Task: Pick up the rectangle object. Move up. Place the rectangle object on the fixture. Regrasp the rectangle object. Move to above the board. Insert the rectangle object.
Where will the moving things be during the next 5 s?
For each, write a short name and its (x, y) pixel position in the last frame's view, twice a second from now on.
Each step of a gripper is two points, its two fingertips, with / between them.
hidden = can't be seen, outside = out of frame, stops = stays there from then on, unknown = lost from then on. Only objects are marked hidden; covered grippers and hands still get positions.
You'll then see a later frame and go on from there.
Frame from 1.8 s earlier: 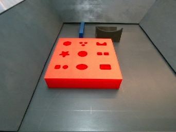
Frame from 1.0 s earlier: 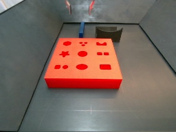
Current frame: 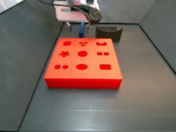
blue rectangular peg: (82, 30) (80, 30) (79, 30) (80, 29) (80, 23) (80, 16) (80, 6) (82, 1) hidden hidden (103, 2)
gripper: (87, 33)/(72, 33) (83, 34)/(76, 34) (83, 34)/(77, 34) (84, 34)/(77, 34) (84, 28)/(77, 28) (84, 19)/(77, 20) (84, 8)/(76, 9) outside outside outside (109, 1)/(100, 1)

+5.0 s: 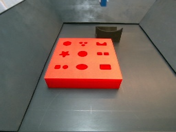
blue rectangular peg: (103, 2) (106, 5) (108, 8) (109, 11) (109, 17) (108, 25) (108, 27) stops
gripper: (109, 1)/(100, 1) (116, 5)/(107, 6) (118, 6)/(109, 6) (118, 5)/(108, 5) (116, 13)/(107, 13) (115, 25)/(107, 24) (115, 26)/(107, 25) (122, 21)/(103, 20) (125, 5)/(105, 4) outside outside

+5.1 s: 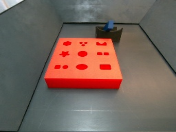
blue rectangular peg: (108, 27) (108, 27) (108, 27) (108, 27) (108, 27) (108, 27) (108, 27) (108, 27) hidden (113, 12) (115, 3)
gripper: outside outside outside outside outside outside (123, 12)/(104, 12) (120, 24)/(103, 24) (115, 31)/(107, 31) (119, 18)/(111, 18) (124, 2)/(115, 1)

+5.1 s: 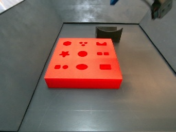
blue rectangular peg: (115, 1) hidden hidden hidden (85, 2) (84, 3) (83, 4) (84, 5) (86, 11) (88, 20) (92, 26)
gripper: outside outside outside outside outside outside outside outside outside (86, 18)/(78, 14) (91, 24)/(85, 20)

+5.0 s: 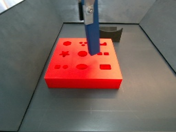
blue rectangular peg: (92, 26) (100, 27) (108, 26) (116, 27) (120, 34) (117, 36) (114, 39) (111, 42) (109, 45) (108, 47) (108, 52)
gripper: (91, 24)/(85, 20) (100, 25)/(94, 20) (107, 23)/(101, 18) (114, 29)/(108, 23) (117, 34)/(112, 28) (116, 35)/(111, 28) (112, 38)/(109, 31) (109, 41)/(106, 34) (107, 44)/(105, 36) (106, 45)/(104, 38) (106, 51)/(104, 44)

